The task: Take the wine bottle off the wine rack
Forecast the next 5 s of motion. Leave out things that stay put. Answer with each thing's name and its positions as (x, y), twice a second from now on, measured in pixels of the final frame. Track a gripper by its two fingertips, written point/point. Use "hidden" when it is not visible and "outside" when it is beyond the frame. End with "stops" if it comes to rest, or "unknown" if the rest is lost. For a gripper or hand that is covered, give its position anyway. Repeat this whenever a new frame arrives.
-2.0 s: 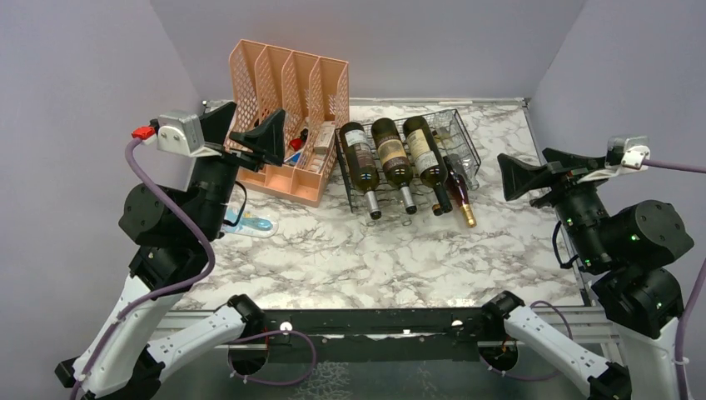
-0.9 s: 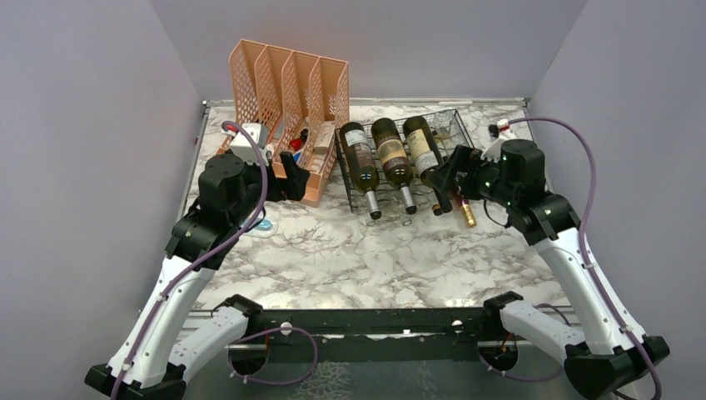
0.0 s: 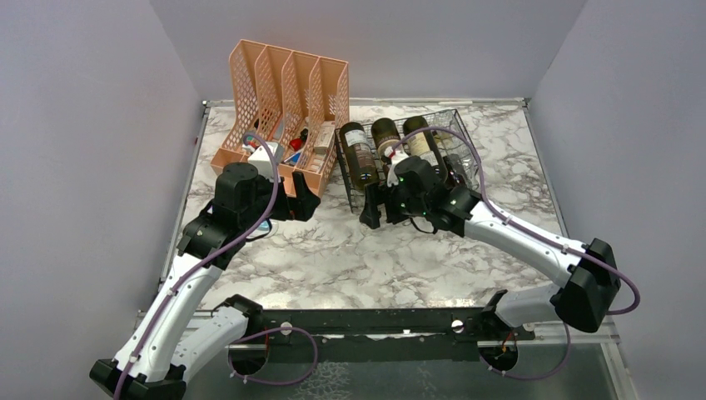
green wine bottle with white and brown label: (360, 162) (360, 162) (361, 161) (367, 162) (380, 191) (384, 219) (368, 232) (330, 228) (292, 208) (291, 215) (290, 215)
robot's left gripper: (288, 195)/(319, 199) (290, 196)/(321, 200) (291, 195)/(321, 201) (305, 186)/(332, 201) (361, 184)/(379, 219) (379, 202)/(396, 234) (369, 205)/(388, 228) (310, 198)/(336, 209) (276, 194)/(304, 196) (269, 192)/(303, 192) (263, 183)/(296, 179)
robot's right gripper: (361, 218)/(387, 209) (361, 212)/(381, 205) (371, 203)/(380, 201) (385, 188)/(395, 185) (392, 180)/(402, 175) (391, 210)/(400, 205) (376, 213)/(383, 208) (368, 190)/(397, 174) (391, 198)/(421, 189) (390, 200)/(415, 194) (400, 196)/(408, 194)

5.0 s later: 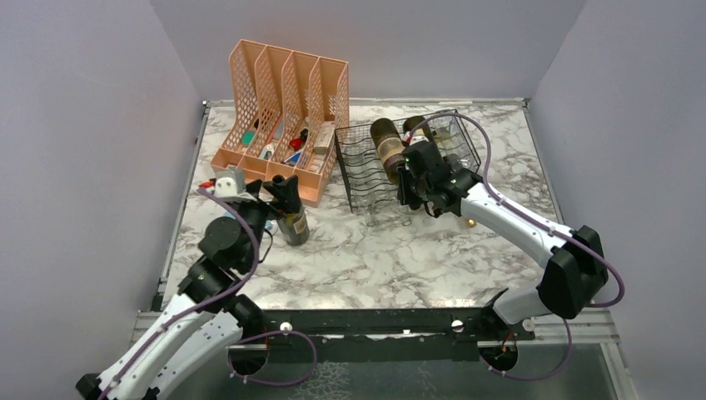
green wine bottle with brown and gold label: (394, 158) (405, 162) (408, 197) (406, 219) (365, 228) (347, 235) (337, 239) (332, 240) stops
robot's left gripper: (262, 179)/(296, 176) (344, 146)/(370, 177) (401, 202)/(402, 240) (419, 202)/(416, 229) (365, 214)/(382, 240) (339, 220)/(362, 239) (332, 221)/(356, 237) (328, 223)/(352, 238) (326, 222)/(355, 238) (321, 221)/(350, 236) (313, 216)/(343, 232)
robot's right gripper: (400, 195)/(409, 193) (419, 197)/(428, 195) (431, 242)/(439, 239) (430, 258)/(438, 255) (426, 193)/(458, 183) (414, 178)/(448, 174) (430, 185)/(461, 183) (423, 192)/(452, 190) (421, 192)/(450, 190) (423, 194)/(443, 193) (435, 197)/(444, 196)

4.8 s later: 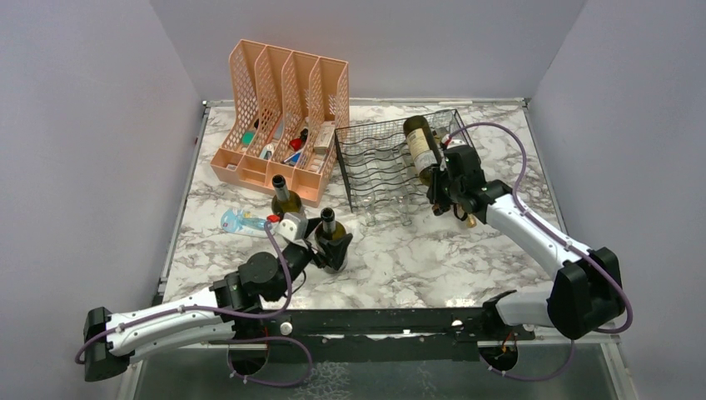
green wine bottle with cream label: (426, 157) (428, 175) (430, 194) (434, 206) (432, 211) (422, 226) (409, 237) (402, 226) (317, 135) (235, 147) (211, 187)
robot's left gripper: (322, 219)/(351, 235) (307, 199)/(337, 221) (407, 175)/(418, 219) (447, 203)/(435, 237) (463, 212)/(449, 246) (445, 219)/(441, 249) (428, 216)/(443, 244) (407, 214)/(428, 238) (338, 71)/(369, 87) (185, 97)/(218, 91) (181, 162)/(208, 152)
robot's right gripper: (429, 194)/(438, 194) (437, 189)/(446, 187) (445, 230)/(453, 228) (453, 256)/(460, 254) (450, 261)/(457, 259) (457, 233)/(482, 224) (462, 175)/(495, 174) (437, 177)/(469, 176) (441, 173)/(472, 171) (431, 178)/(461, 174) (419, 185)/(447, 178)

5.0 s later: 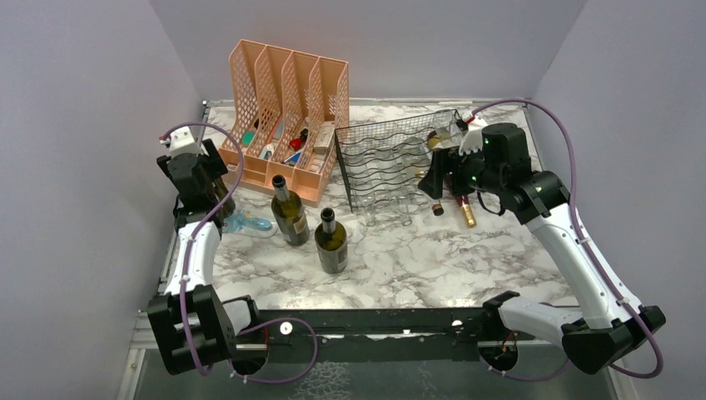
clear glass bottle: (363, 178) (363, 178) (363, 178) (363, 178) (363, 178) (374, 196) (390, 223) (409, 228) (415, 229) (413, 242) (392, 258)
robot's left gripper: (181, 163)/(209, 152) (174, 164)/(200, 152) (183, 164)/(212, 152) (176, 160)/(209, 145) (179, 150)/(214, 135) (232, 138)/(267, 141) (282, 120)/(312, 138) (410, 179)/(424, 224) (426, 227)/(426, 267) (436, 242)/(436, 260) (416, 264)/(422, 288)
robot's right gripper: (420, 184)/(448, 178) (415, 190)/(441, 182) (401, 208)/(425, 202) (367, 228)/(389, 219) (361, 218)/(378, 214) (377, 229)/(385, 228) (405, 260)/(413, 258) (430, 260)/(440, 257) (444, 266)/(453, 264) (443, 270)/(452, 268) (441, 210)/(471, 202)

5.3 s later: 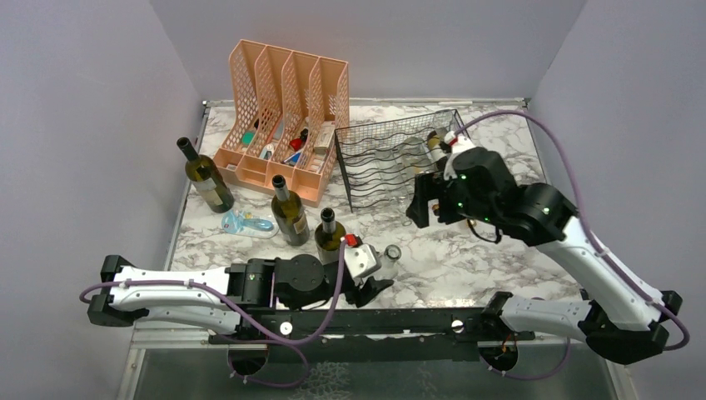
clear glass bottle: (376, 269) (376, 272) hidden hidden hidden (192, 224) (191, 225) (189, 228) stops
clear glass bottle: (393, 177) (393, 177) (393, 177) (393, 177) (393, 177) (393, 177) (393, 177) (393, 177) (393, 177) (394, 187) (397, 207)
robot's left gripper: (381, 257)/(392, 280) (385, 247)/(397, 270) (370, 123)/(391, 139) (247, 86)/(275, 89) (196, 164)/(219, 157) (164, 219)/(180, 204) (162, 221)/(177, 205) (159, 231)/(182, 203) (163, 232)/(186, 202) (172, 221)/(195, 190) (186, 177)/(216, 160)
robot's right gripper: (409, 211)/(442, 202) (401, 220)/(429, 215) (390, 224)/(414, 220) (388, 225)/(411, 221) (389, 225)/(412, 221) (390, 223)/(414, 219) (387, 220)/(411, 216) (387, 221)/(412, 215) (389, 214)/(412, 210) (396, 214)/(405, 213) (413, 246)/(422, 246)

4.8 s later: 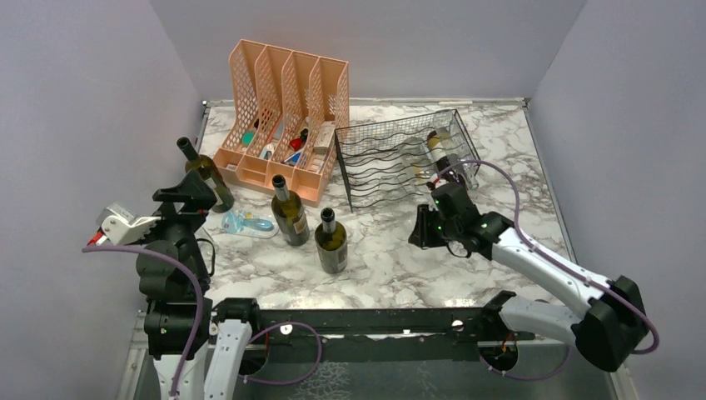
clear glass bottle: (395, 201) (401, 221) (411, 212) (417, 214) (422, 214) (437, 211) (458, 217) (491, 217) (520, 207) (513, 173) (502, 165)
robot's left gripper: (170, 195)/(195, 169) (287, 120)/(314, 147) (428, 189)/(427, 234) (430, 205)/(426, 236) (420, 204)/(423, 227) (419, 203)/(426, 226) (420, 196)/(436, 233) (406, 170)/(425, 212) (399, 164)/(419, 206) (395, 160)/(416, 202) (394, 160)/(415, 202)
robot's right gripper: (411, 240)/(419, 239) (425, 249)/(434, 247) (432, 241)/(441, 240) (436, 243)/(445, 242) (439, 215)/(461, 209) (432, 197)/(440, 196) (457, 200)/(468, 201) (494, 200)/(506, 203) (531, 174)/(542, 180) (523, 150)/(536, 156) (509, 119)/(543, 128)

